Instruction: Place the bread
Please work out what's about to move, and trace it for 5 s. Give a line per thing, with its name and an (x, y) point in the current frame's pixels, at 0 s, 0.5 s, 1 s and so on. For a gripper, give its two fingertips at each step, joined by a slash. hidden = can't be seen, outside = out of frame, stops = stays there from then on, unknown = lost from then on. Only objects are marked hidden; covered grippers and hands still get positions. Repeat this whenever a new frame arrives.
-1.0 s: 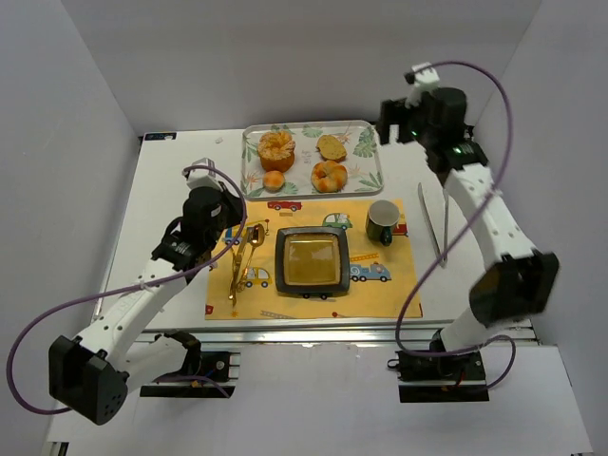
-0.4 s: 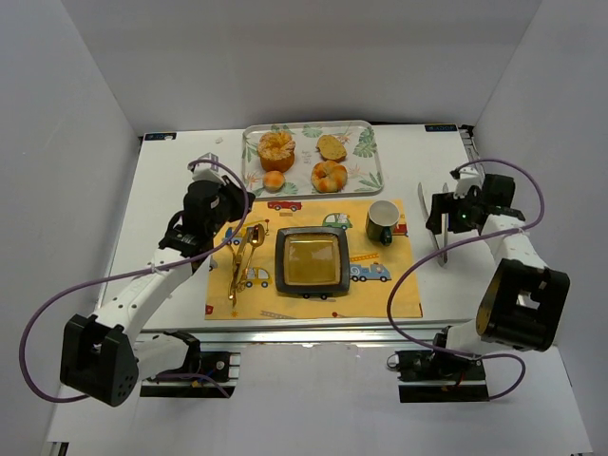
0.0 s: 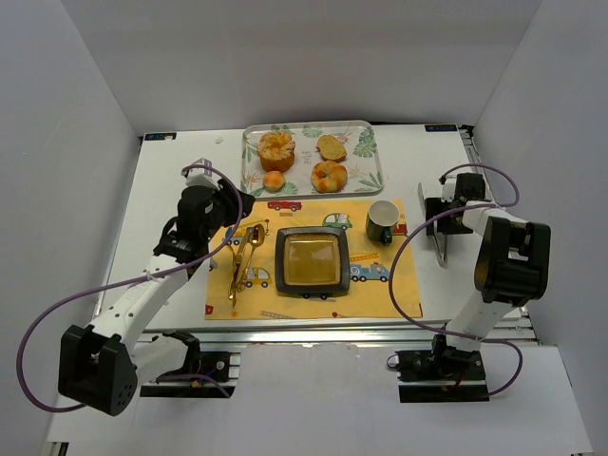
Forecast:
metal tongs: (437, 226) (435, 221) (400, 146) (341, 168) (316, 185) (315, 188) (310, 186) (316, 186) (352, 254) (354, 254) (355, 212)
small round bun: (274, 180) (274, 180) (274, 180) (274, 180) (274, 180) (274, 180) (274, 180) (276, 180) (300, 257) (309, 265) (309, 265)
robot's left gripper: (239, 202)/(253, 196) (236, 204)/(249, 198) (233, 206)/(247, 199) (225, 204)/(240, 197) (223, 208)/(237, 200) (223, 210)/(238, 201) (224, 211)/(238, 202) (223, 209)/(237, 200) (224, 206)/(238, 197) stops
robot's right gripper: (429, 232)/(453, 231) (433, 226)/(437, 226) (392, 158)/(400, 152) (337, 174)/(343, 172) (320, 191)/(327, 192) (315, 193)/(324, 195) (311, 193)/(317, 195) (318, 190)/(321, 191) (360, 260)/(361, 257) (361, 262)/(366, 252) (361, 217)/(362, 214)

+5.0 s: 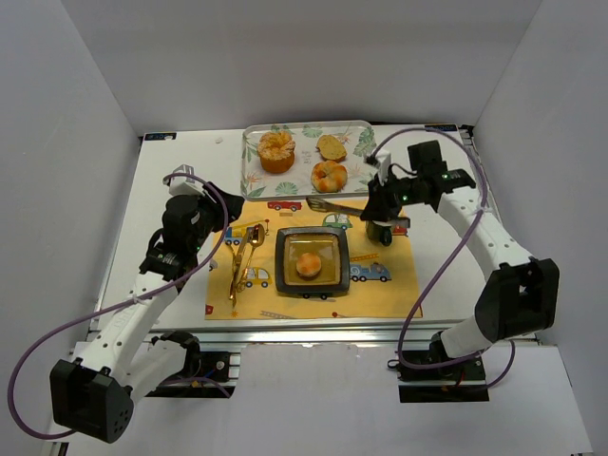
metal tongs: (355, 212) (382, 167) (382, 162) (375, 160) (373, 160) (368, 162) (360, 156) (370, 165) (366, 246) (371, 250) (371, 241)
bread slice: (332, 147) (332, 147) (331, 147) (329, 146) (329, 146) (328, 146) (320, 142) (316, 146) (302, 244) (309, 247) (314, 245)
robot's right gripper: (361, 216)/(362, 214) (384, 172)/(386, 172) (382, 166)/(386, 169) (375, 163)/(380, 167) (375, 161)/(379, 166) (369, 165)/(374, 171) (364, 162)/(364, 162) (370, 165)/(370, 166) (372, 257)/(373, 256) (374, 256)/(377, 254) (373, 247)/(378, 244)

